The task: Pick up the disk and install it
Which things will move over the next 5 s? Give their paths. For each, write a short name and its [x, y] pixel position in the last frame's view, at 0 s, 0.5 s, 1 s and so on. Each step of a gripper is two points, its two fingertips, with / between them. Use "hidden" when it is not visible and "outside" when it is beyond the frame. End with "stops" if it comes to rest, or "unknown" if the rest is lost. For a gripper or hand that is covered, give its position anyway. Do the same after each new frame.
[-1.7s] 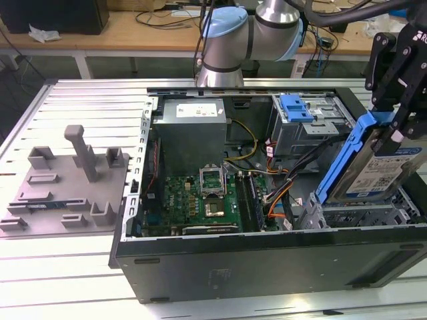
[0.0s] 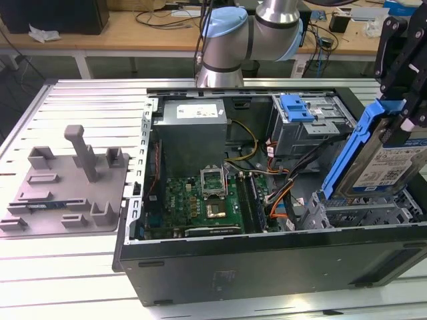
hard disk in blue caddy: [384, 151] [384, 151] [384, 152] [384, 153] [382, 154] [382, 155] [381, 156] [380, 157] [379, 158] [378, 160] [377, 161]
gripper: [377, 123]/[389, 139] [376, 123]/[389, 139] [376, 123]/[389, 139] [376, 124]/[389, 140] [375, 125]/[387, 141] [374, 127]/[386, 143] [373, 128]/[385, 144] [372, 128]/[384, 144] [372, 130]/[384, 145] [371, 132]/[382, 148] [370, 134]/[381, 150]

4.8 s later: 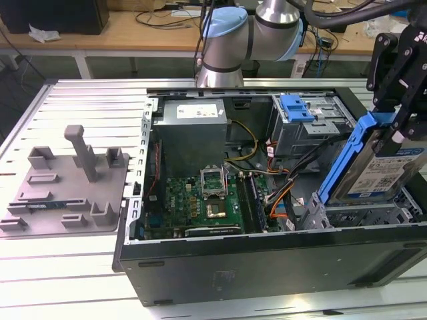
hard disk in blue caddy: [378, 161] [376, 163] [374, 166] [372, 168] [370, 171] [368, 175] [366, 178] [364, 181] [362, 185] [360, 188] [352, 201]
gripper: [370, 133]/[381, 149] [369, 135]/[380, 151] [367, 138]/[378, 154] [365, 141]/[376, 157] [363, 144]/[373, 160] [361, 147]/[371, 163] [359, 151]/[368, 167] [356, 154]/[366, 170] [354, 157]/[364, 173] [353, 160]/[362, 175] [351, 162]/[361, 178]

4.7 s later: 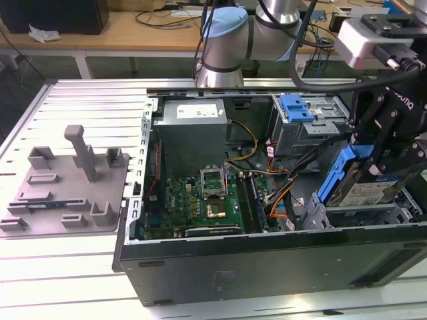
hard disk in blue caddy: [360, 189] [347, 209] [338, 225] stops
gripper: [352, 161]/[361, 176] [351, 162]/[361, 178] [349, 159]/[363, 182] [349, 159]/[363, 182] [349, 159]/[363, 182] [349, 159]/[363, 182] [348, 158]/[362, 181] [344, 152]/[358, 172] [342, 148]/[356, 166] [348, 155]/[364, 171] [352, 153]/[369, 168]

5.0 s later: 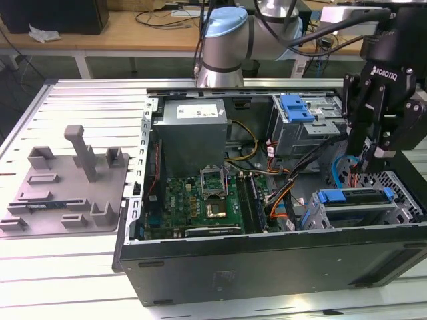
gripper: [352, 153]/[369, 168] [357, 147]/[375, 160] [364, 145]/[383, 157] [376, 147]/[397, 158] [384, 149]/[407, 159] [382, 150]/[402, 159] [379, 149]/[398, 158] [378, 146]/[397, 154] [379, 145]/[398, 152] [376, 138]/[394, 142] [377, 139]/[393, 144]

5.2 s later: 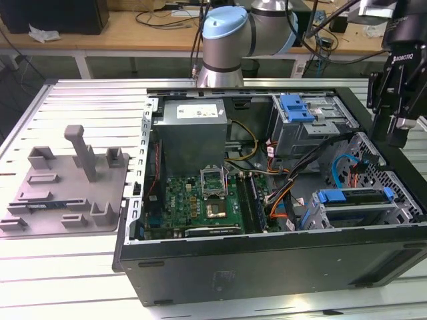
gripper: [377, 140]/[393, 145] [375, 142]/[390, 147] [368, 141]/[382, 146] [369, 142]/[382, 147] [367, 144]/[378, 149] [366, 147]/[378, 151] [366, 147]/[379, 152] [367, 147]/[379, 152] [367, 148]/[377, 152] [368, 150]/[378, 154] [367, 153]/[377, 157]

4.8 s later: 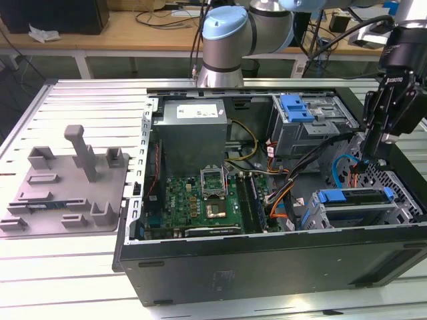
gripper: [368, 152]/[378, 156] [367, 154]/[376, 158] [369, 156]/[372, 158] [369, 156]/[372, 158] [365, 156]/[368, 158] stops

